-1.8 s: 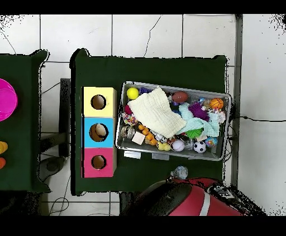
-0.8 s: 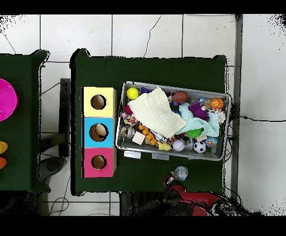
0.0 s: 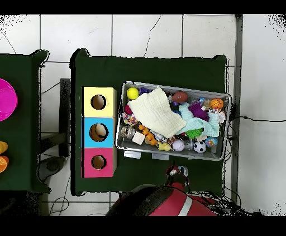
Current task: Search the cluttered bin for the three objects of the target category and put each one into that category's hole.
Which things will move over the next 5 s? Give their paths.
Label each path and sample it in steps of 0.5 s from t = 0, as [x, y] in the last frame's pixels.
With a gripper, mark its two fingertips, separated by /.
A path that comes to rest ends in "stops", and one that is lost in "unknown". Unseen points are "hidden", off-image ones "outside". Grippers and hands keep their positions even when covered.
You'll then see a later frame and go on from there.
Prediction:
robot gripper: [172, 167]/[183, 172] [175, 174]/[184, 180] [178, 181]/[186, 186] [178, 180]/[186, 185] [177, 178]/[186, 183] [177, 175]/[185, 180] [177, 174]/[185, 179] [177, 174]/[185, 179] [176, 171]/[185, 177] [175, 168]/[184, 174] [173, 166]/[183, 174]

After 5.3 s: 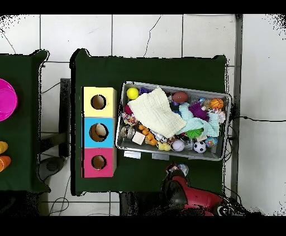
robot gripper: [171, 166]/[181, 174] [168, 166]/[178, 175] [167, 167]/[176, 177] [166, 169]/[176, 178] [167, 170]/[176, 179] [167, 171]/[177, 180] [170, 176]/[180, 184] [172, 177]/[181, 184] [175, 169]/[183, 177] stops

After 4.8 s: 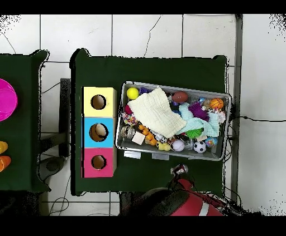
robot gripper: [176, 167]/[184, 176] [175, 167]/[184, 176] [173, 166]/[182, 175] [173, 166]/[182, 175] [173, 167]/[182, 175] [174, 166]/[182, 174] [174, 166]/[182, 174] [174, 166]/[182, 174] [175, 165]/[183, 173] [175, 162]/[183, 171] [175, 160]/[182, 169]

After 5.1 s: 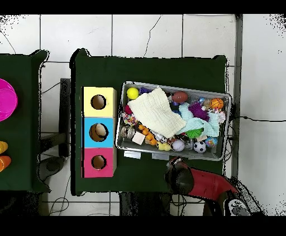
robot gripper: [174, 160]/[182, 169] [170, 159]/[178, 168] [167, 159]/[176, 169] [166, 160]/[175, 169] [165, 160]/[175, 169] [164, 161]/[174, 170] [165, 161]/[174, 170] [165, 162]/[175, 170] [165, 160]/[175, 169] [164, 159]/[173, 168] [162, 159]/[172, 168]

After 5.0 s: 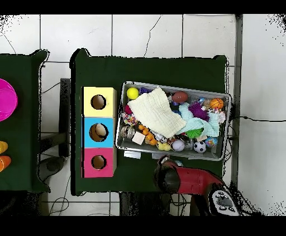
robot gripper: [162, 159]/[172, 168] [159, 161]/[168, 171] [161, 166]/[171, 175] [160, 169]/[170, 177] [158, 172]/[169, 179] [159, 176]/[172, 181] [164, 177]/[178, 182] [169, 176]/[182, 181] [171, 177]/[184, 182] stops

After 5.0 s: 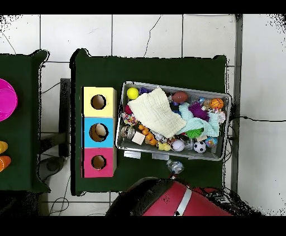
clear plastic bottle: [175, 167] [176, 164] [173, 162] [169, 160] [167, 158] [167, 158] [166, 158] [165, 158] [165, 158] [163, 158] [162, 158]
robot gripper: [172, 176]/[184, 183] [172, 173]/[184, 179] [171, 171]/[183, 177] [167, 167]/[180, 174] [163, 165]/[179, 170] [161, 161]/[177, 167] [158, 160]/[174, 165] [157, 158]/[173, 163] stops

